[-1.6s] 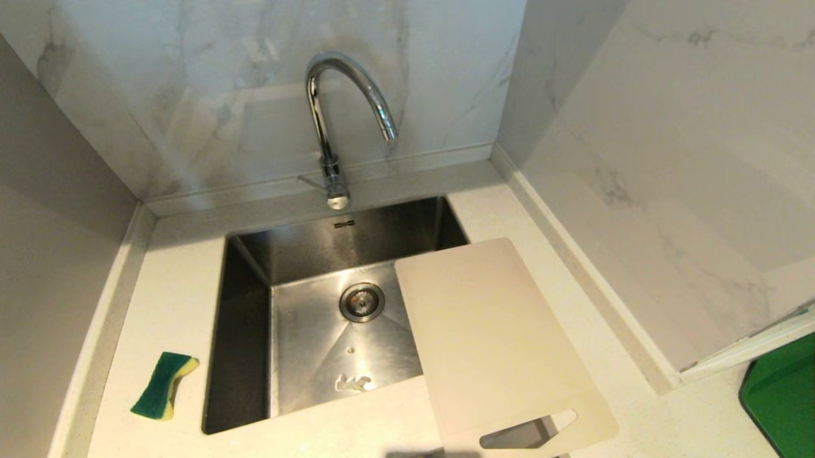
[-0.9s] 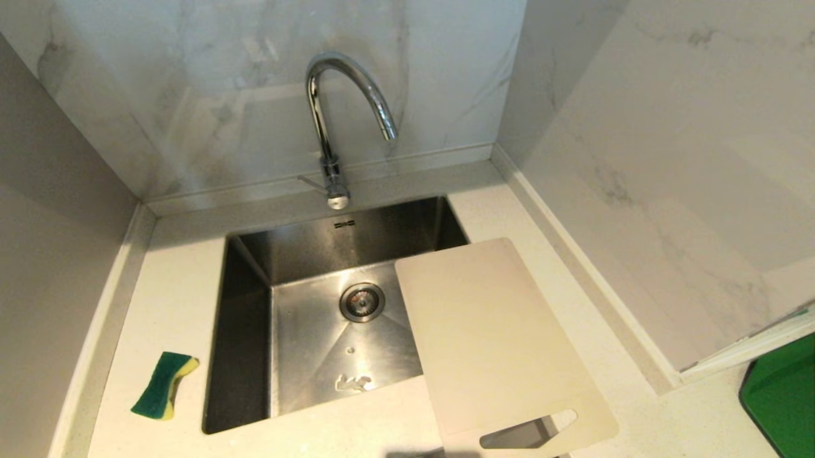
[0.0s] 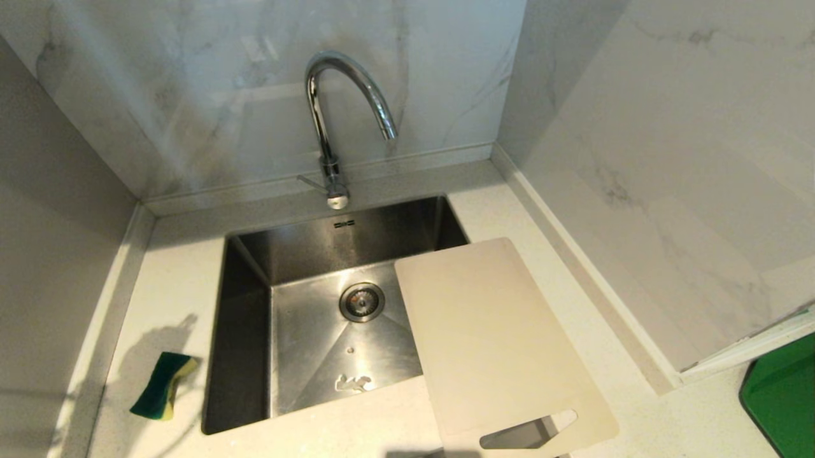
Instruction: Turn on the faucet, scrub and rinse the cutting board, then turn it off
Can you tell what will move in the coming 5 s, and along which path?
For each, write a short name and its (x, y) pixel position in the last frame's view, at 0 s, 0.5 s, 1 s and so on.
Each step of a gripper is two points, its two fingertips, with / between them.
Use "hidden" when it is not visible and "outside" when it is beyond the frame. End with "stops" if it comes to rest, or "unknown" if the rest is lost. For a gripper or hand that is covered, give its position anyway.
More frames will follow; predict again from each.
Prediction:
robot's left gripper: outside (75, 121)/(76, 121) (193, 126)/(194, 126) (251, 154)/(252, 154) (269, 164)/(270, 164) (277, 166)/(278, 166) (275, 167)/(276, 167) (263, 164)/(298, 165) (251, 157)/(302, 152) (250, 169)/(302, 143) (246, 185)/(298, 153)

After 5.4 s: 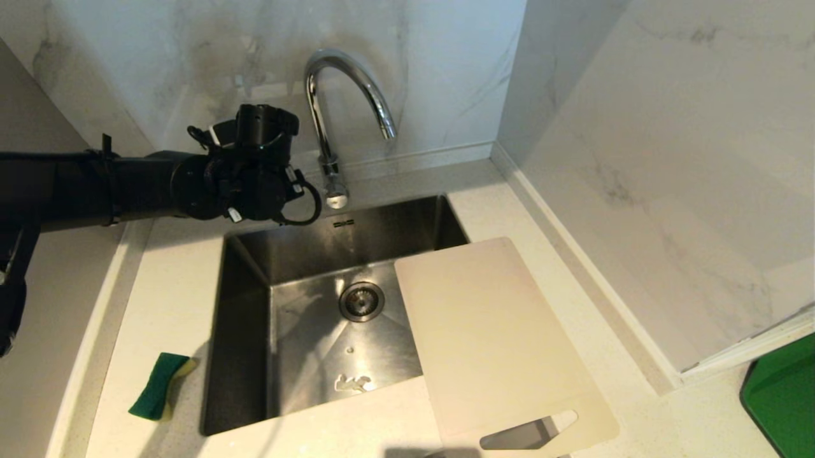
robot's left gripper: (235, 202)/(292, 180) (253, 208)/(304, 179) (262, 194)/(307, 157) (264, 201)/(309, 165) (257, 203)/(300, 164) (252, 204)/(296, 167) (269, 210)/(315, 176) (283, 210)/(325, 174) (282, 216)/(328, 186) (277, 186)/(332, 173) (281, 172)/(336, 161)

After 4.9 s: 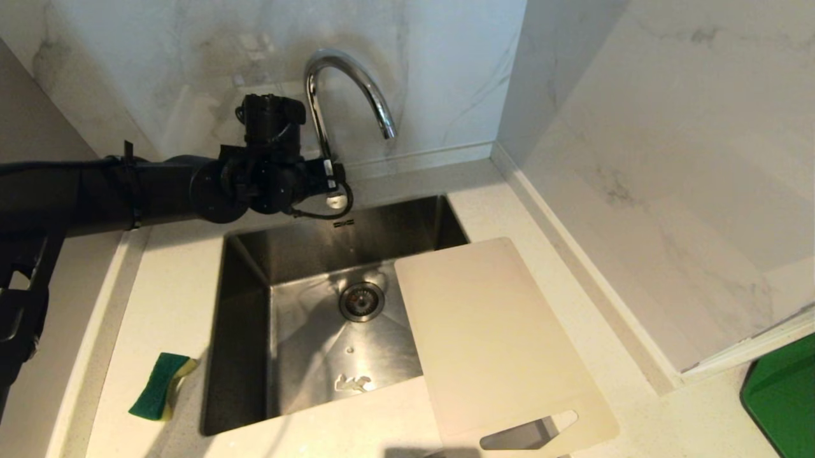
robot's left gripper: (285, 180)/(340, 170) (265, 179)/(318, 157) (283, 207)/(322, 169) (284, 218)/(321, 181) (279, 211)/(319, 178) (281, 216)/(320, 184) (275, 212)/(315, 182) (274, 211)/(314, 181) (276, 218)/(316, 187) (276, 223)/(314, 190) (278, 226)/(315, 192)

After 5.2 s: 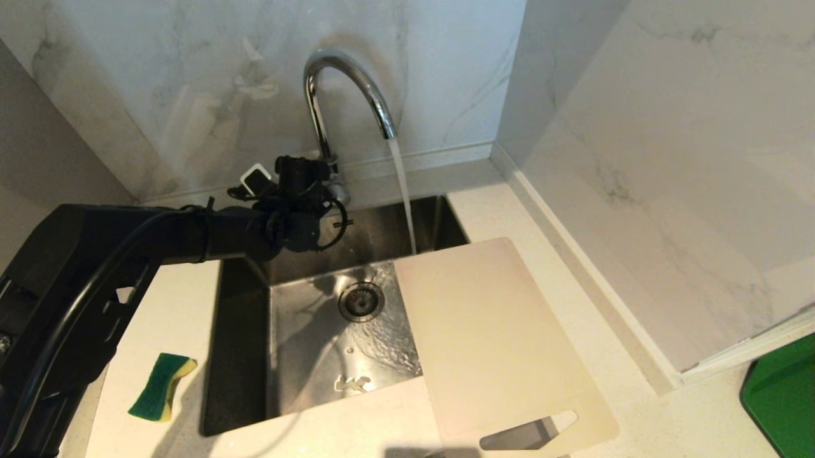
robot's left gripper: (279, 230)/(316, 194) (279, 227)/(315, 192) (272, 206)/(309, 167) (247, 193)/(293, 155) (212, 168)/(252, 137) (161, 139)/(162, 139) (90, 218)/(92, 218) (117, 322)/(118, 321) (128, 354)/(130, 354) (126, 367)/(128, 367) (146, 376)/(147, 375)

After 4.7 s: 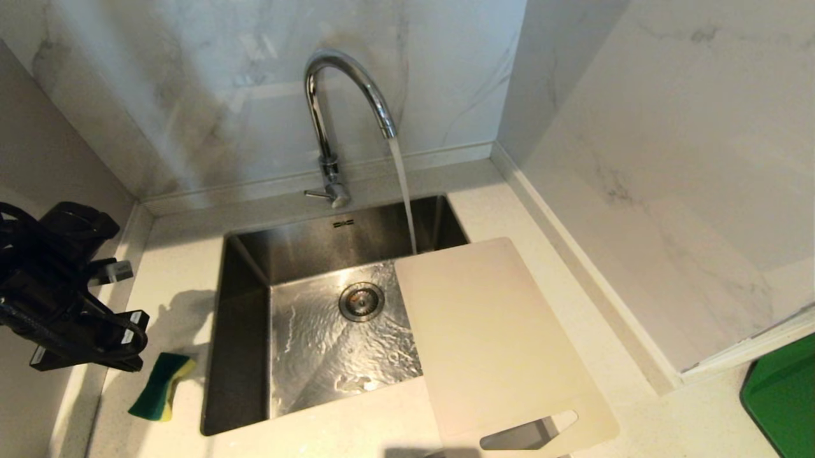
robot's left gripper: (133, 369)/(135, 369) (151, 375)/(153, 375) (157, 377)/(158, 377) (154, 375)/(160, 374) (127, 375)/(171, 370) (124, 376)/(182, 369) (131, 375)/(192, 366) stops

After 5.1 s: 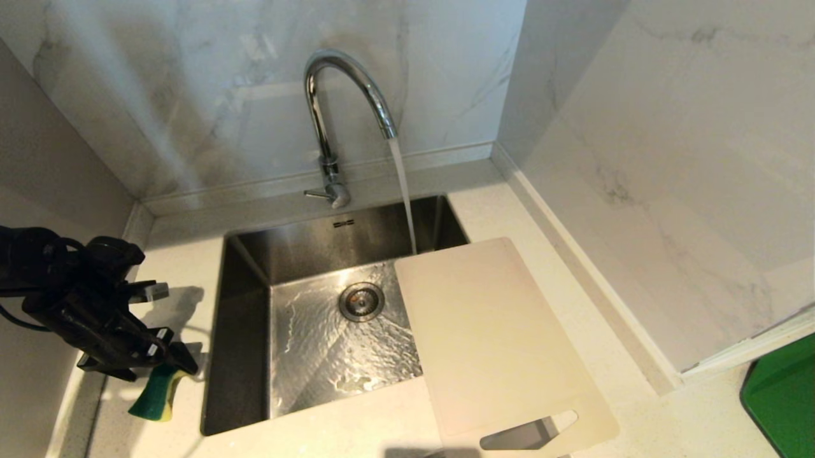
green and yellow sponge: (163, 387) (159, 386) (155, 385) (154, 367) (126, 316) (69, 262) (0, 256) hidden hidden hidden hidden
robot's left gripper: (132, 379)/(193, 372) (142, 378)/(191, 371) (164, 378)/(171, 377) (167, 362)/(168, 362) (141, 305)/(143, 304) (73, 247)/(75, 247) outside outside outside outside outside

